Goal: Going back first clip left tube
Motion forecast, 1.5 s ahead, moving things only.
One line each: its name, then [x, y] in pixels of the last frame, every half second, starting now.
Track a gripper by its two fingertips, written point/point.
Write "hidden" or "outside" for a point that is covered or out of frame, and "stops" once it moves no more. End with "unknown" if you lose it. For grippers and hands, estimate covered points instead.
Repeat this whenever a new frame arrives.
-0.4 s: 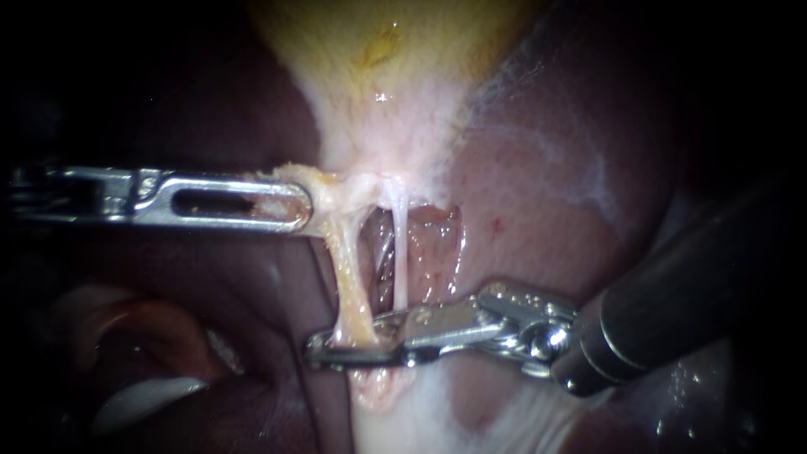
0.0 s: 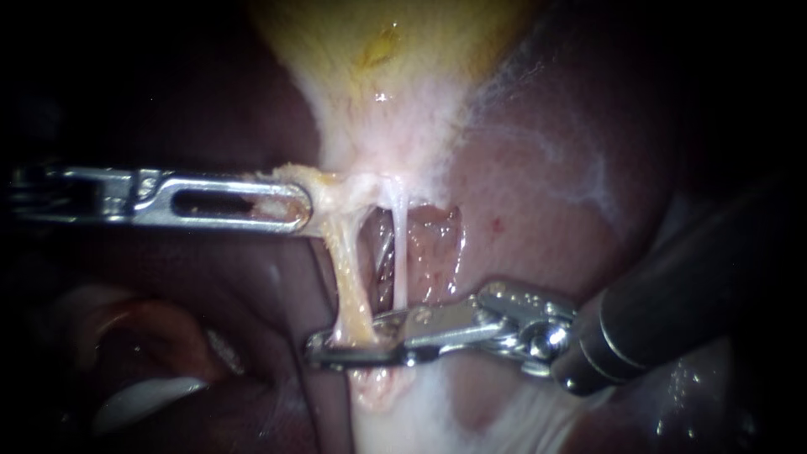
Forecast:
right gripper: [309, 342]/[308, 359] [335, 296]/[334, 362] [426, 245]/[426, 325] [464, 224]/[468, 307]

